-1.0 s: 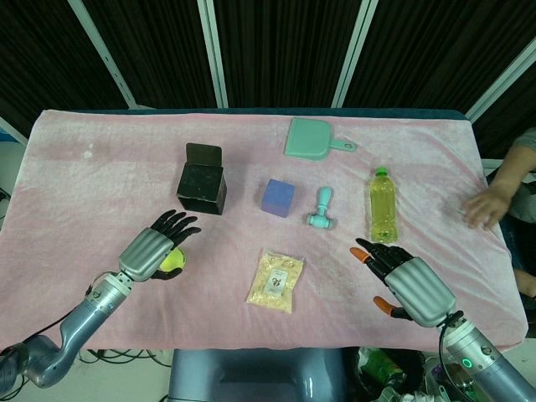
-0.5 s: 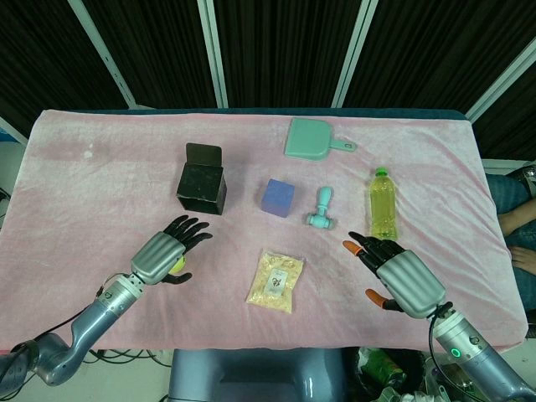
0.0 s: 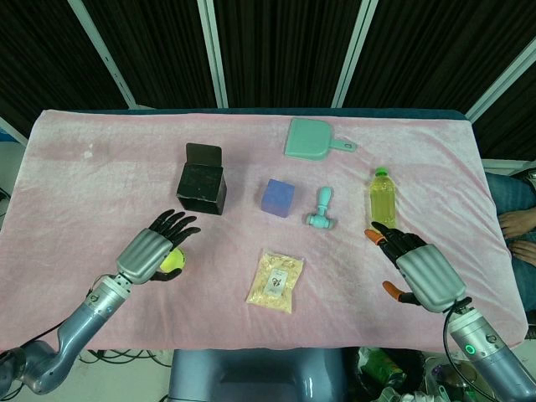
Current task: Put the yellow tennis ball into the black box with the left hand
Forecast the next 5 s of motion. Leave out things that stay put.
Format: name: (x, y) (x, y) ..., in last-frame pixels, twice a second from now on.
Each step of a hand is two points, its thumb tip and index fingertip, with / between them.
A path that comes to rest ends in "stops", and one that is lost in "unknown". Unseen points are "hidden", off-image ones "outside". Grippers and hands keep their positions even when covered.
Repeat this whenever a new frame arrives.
yellow tennis ball: (172, 260) (172, 260) (172, 260) (172, 260) (172, 260) (176, 255) (183, 235) (190, 215) (199, 199) hidden (200, 193)
left robot hand: (181, 271)/(200, 229) (115, 267)/(124, 220) (88, 289)/(93, 249) (105, 283)/(112, 288) (145, 275)/(147, 290) (167, 275)/(167, 291) (183, 255)/(183, 271) (194, 230)/(194, 245) (209, 215)/(208, 230) (214, 211)/(212, 225) (208, 224)/(209, 233)
right robot hand: (384, 283)/(365, 231) (446, 296)/(448, 238) (468, 310)/(476, 255) (467, 314)/(475, 261) (468, 315)/(475, 262) (469, 314)/(477, 261) (470, 313)/(478, 261) (471, 313)/(479, 260) (472, 312)/(482, 260) stops
human hand on the left: (497, 218)/(499, 224) (495, 213)/(497, 224) (496, 214)/(498, 224) (496, 214)/(498, 224) (479, 141)/(481, 151) (483, 168)/(486, 178) (494, 206)/(496, 213) stops

